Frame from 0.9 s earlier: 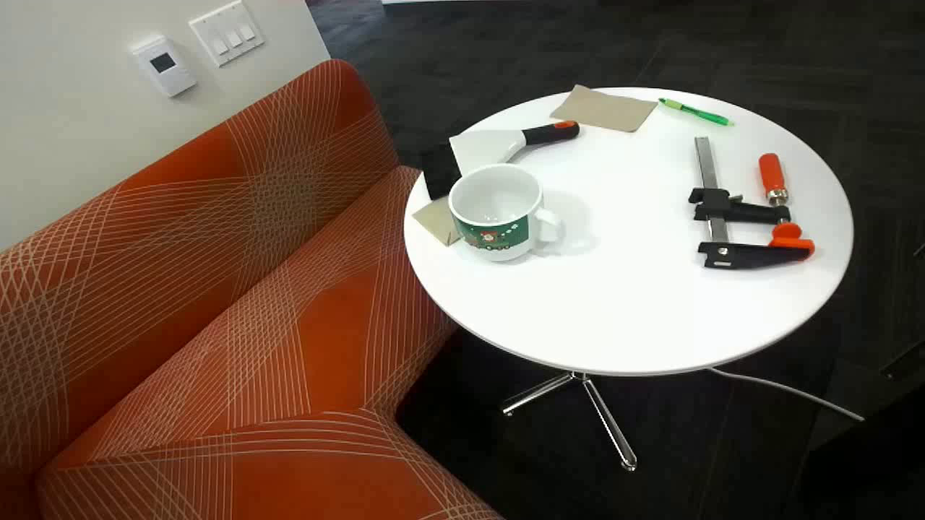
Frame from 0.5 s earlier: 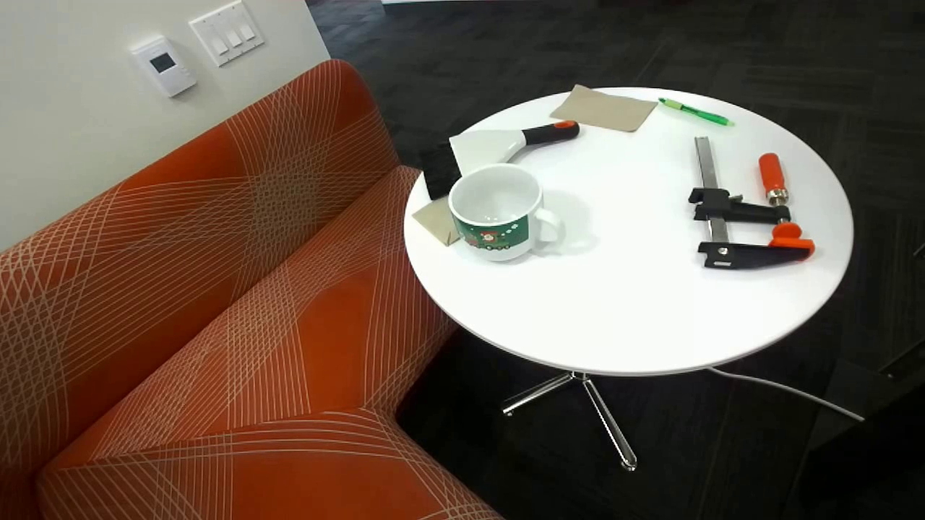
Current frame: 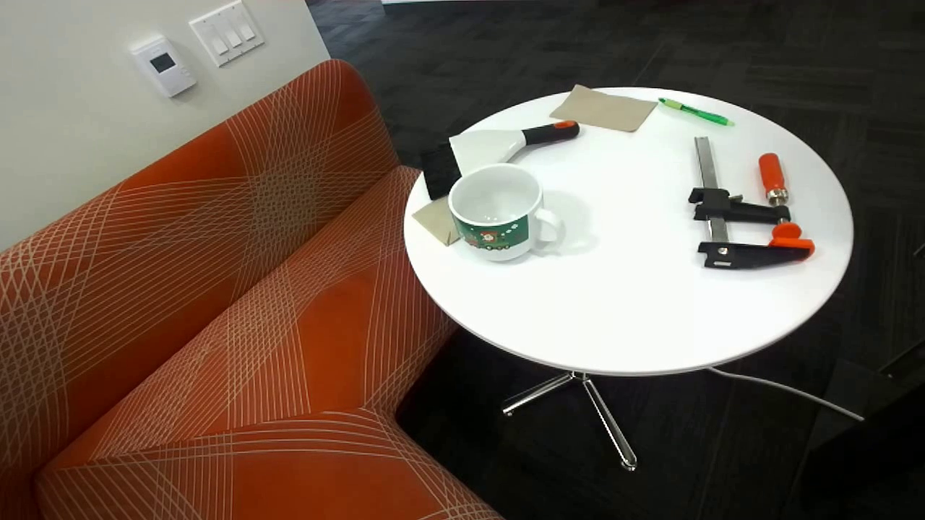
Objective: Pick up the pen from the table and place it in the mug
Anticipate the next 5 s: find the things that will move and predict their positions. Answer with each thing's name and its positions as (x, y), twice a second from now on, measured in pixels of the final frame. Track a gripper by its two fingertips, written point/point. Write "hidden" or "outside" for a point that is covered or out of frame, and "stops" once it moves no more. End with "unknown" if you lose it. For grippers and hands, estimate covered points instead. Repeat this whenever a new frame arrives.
gripper: outside outside outside outside outside/(732, 18) (752, 33)/(711, 61) (736, 62)/(696, 88) (725, 78)/(685, 103) (718, 89)/(682, 112) (703, 103)/(689, 112) (694, 106)/(689, 109)

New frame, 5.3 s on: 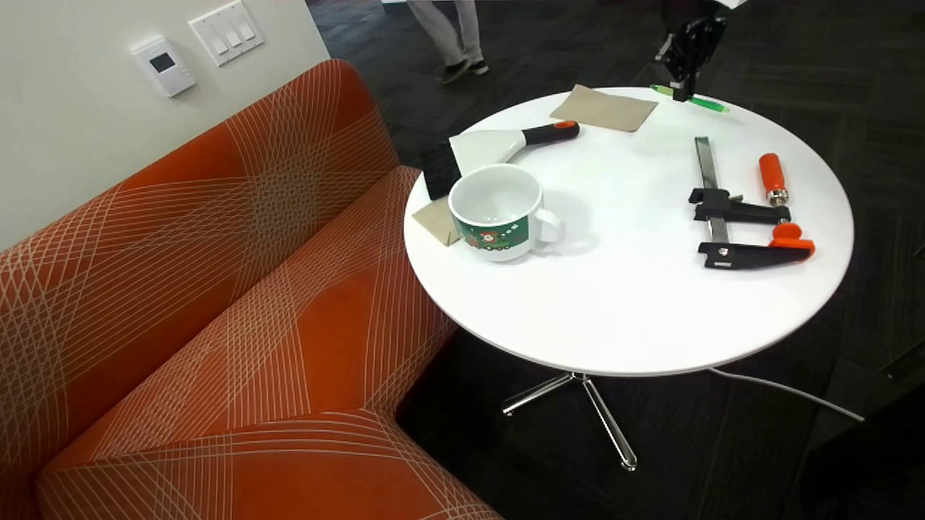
green pen: (689, 98) (684, 64) (657, 64) (640, 76) (616, 85) (558, 98) (505, 120) (491, 142) (477, 164) (473, 188) (478, 210)
gripper: (687, 95)/(682, 98) (680, 56)/(677, 60) (649, 58)/(648, 62) (627, 83)/(629, 86) (623, 82)/(625, 86) (548, 101)/(551, 105) (491, 118)/(495, 122) (477, 143)/(481, 146) (465, 161)/(469, 165) (458, 158)/(480, 175) (440, 107)/(481, 140)

